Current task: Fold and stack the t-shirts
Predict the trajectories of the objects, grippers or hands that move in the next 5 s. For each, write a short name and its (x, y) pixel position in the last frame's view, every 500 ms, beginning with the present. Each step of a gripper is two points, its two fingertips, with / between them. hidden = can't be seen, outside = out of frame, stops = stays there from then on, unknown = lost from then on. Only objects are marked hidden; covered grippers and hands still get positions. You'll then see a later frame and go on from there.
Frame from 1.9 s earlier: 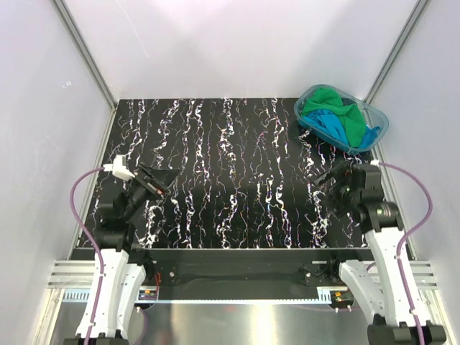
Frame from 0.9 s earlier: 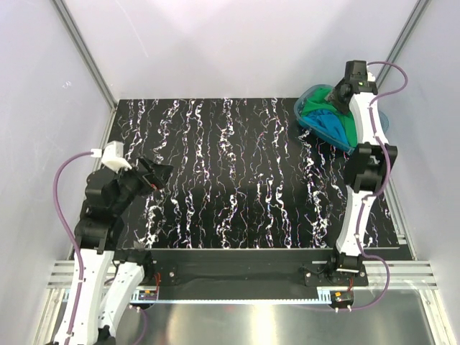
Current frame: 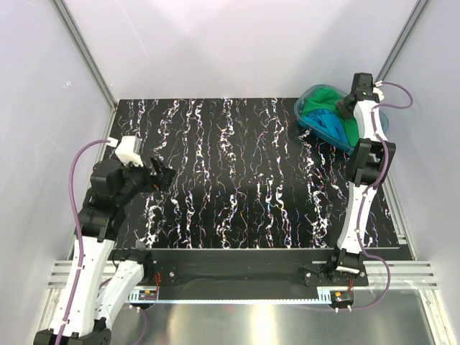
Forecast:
green t-shirt: (337, 113) (356, 75) (375, 37) (316, 103) (259, 201) (254, 210) (254, 210) (254, 210) (254, 210) (254, 210) (255, 206)
robot's left gripper: (152, 169)/(175, 170) (151, 165)/(175, 167) (150, 167)/(173, 166) (141, 170)/(164, 168) (159, 184)/(177, 180) (225, 204)/(236, 206) (247, 221)/(259, 224) (256, 222)/(259, 223) (257, 221)/(258, 222) (252, 220)/(263, 223) (255, 199)/(255, 199)
robot's right gripper: (338, 109)/(341, 114) (346, 82)/(346, 82) outside (288, 8)/(292, 19) (271, 178)/(284, 186) (277, 219)/(288, 224) (282, 222)/(291, 227) (277, 220)/(284, 224) (277, 222)/(279, 222) (278, 221)/(278, 221) (285, 204)/(285, 204)

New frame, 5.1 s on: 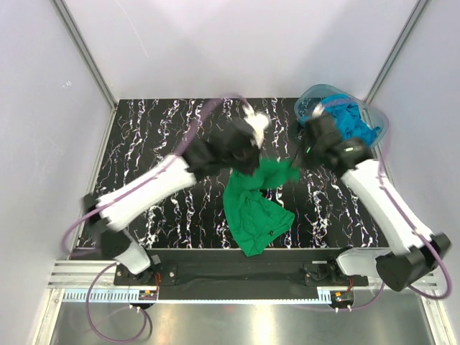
green t-shirt: (256, 204) (222, 183) (232, 175) (266, 173) (254, 189) (239, 206) (239, 206) (239, 205) (237, 203) (240, 196) (246, 187)
robot's left gripper: (258, 166)/(258, 166) (185, 97)/(185, 97) (259, 117)/(259, 117) (194, 100)/(194, 100) (162, 180)/(182, 177) (205, 227)/(220, 234) (209, 226)/(224, 235) (217, 222)/(224, 227) (218, 221)/(218, 221) (195, 184)/(195, 184) (186, 141)/(186, 141)
robot's right gripper: (293, 165)/(293, 165) (402, 91)/(402, 91) (310, 147)/(313, 147) (300, 173)/(307, 175) (274, 193)/(287, 197) (279, 224)/(293, 230) (282, 231)/(295, 241) (287, 229)/(295, 236) (295, 226)/(295, 226) (314, 190)/(314, 190) (310, 138)/(310, 138)

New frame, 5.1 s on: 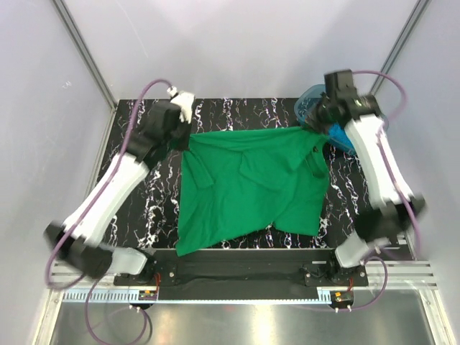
green t-shirt: (248, 185) (236, 180) stops
robot's left gripper: (186, 137)/(186, 137) (166, 132)/(182, 133) (180, 199)/(190, 196) (170, 210)/(183, 205) (170, 211)/(183, 205) (171, 211)/(184, 205) (172, 211)/(185, 205) (170, 213)/(185, 206) (166, 227)/(179, 217) (161, 243)/(170, 233) (161, 236)/(169, 228)
robot's right gripper: (303, 126)/(304, 127) (294, 153)/(309, 161) (309, 205)/(315, 211) (311, 213)/(316, 219) (312, 211)/(316, 217) (309, 215)/(313, 221) (305, 214)/(309, 218) (309, 215)/(309, 215) (306, 197)/(306, 197) stops

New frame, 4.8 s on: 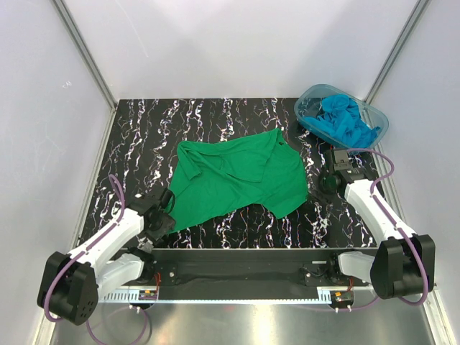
green t-shirt: (236, 179) (236, 173) (236, 167) (235, 152) (231, 156) (218, 135) (232, 129) (243, 126) (230, 117) (238, 105) (243, 143)
robot's left gripper: (162, 239)/(170, 229) (163, 235)/(169, 228) (163, 213)/(163, 213) (127, 141)/(127, 141) (104, 96)/(104, 96) (78, 103)/(78, 103) (66, 80)/(66, 80) (101, 49)/(101, 49) (2, 98)/(2, 98) (128, 44)/(128, 44) (26, 97)/(26, 97)
robot's right gripper: (308, 198)/(308, 198) (308, 197)/(308, 197) (310, 179)/(310, 179) (334, 117)/(334, 117) (366, 72)/(366, 72) (381, 58)/(381, 58) (415, 32)/(415, 32) (390, 16)/(390, 16) (454, 50)/(454, 50) (361, 27)/(361, 27) outside

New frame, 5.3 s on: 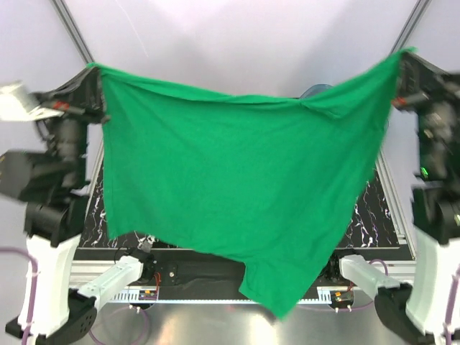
green t-shirt: (244, 180) (242, 175) (243, 178) (246, 196) (238, 186) (229, 176) (225, 173) (225, 175) (225, 177) stops
robot's left gripper: (94, 65)/(94, 65) (70, 94)/(70, 94) (64, 136)/(64, 136) (138, 114)/(138, 114) (147, 151)/(147, 151) (141, 136)/(141, 136) (139, 134)/(139, 134) (144, 144)/(144, 144) (143, 151)/(143, 151) (143, 151)/(143, 151) (145, 160)/(145, 160)
robot's right gripper: (408, 50)/(408, 50) (412, 72)/(412, 72) (445, 124)/(445, 124) (343, 79)/(343, 79) (284, 100)/(284, 100) (268, 80)/(268, 80) (266, 93)/(266, 93) (271, 102)/(271, 102) (281, 114)/(281, 114) (282, 128)/(282, 128) (285, 131)/(285, 131)

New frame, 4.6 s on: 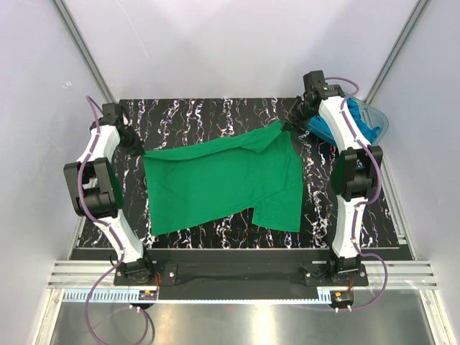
robot's left gripper: (144, 153)/(144, 153) (145, 160)/(145, 160) (145, 162)/(145, 162) (145, 165)/(145, 165) (146, 171)/(146, 171) (146, 173)/(146, 173) stops
robot's right gripper: (283, 130)/(283, 130) (285, 132)/(285, 132) (285, 136)/(285, 136) (287, 145)/(287, 145) (288, 146)/(288, 146) (290, 146)/(290, 146) (289, 148)/(289, 148) (290, 146)/(290, 146) (290, 148)/(290, 148) stops

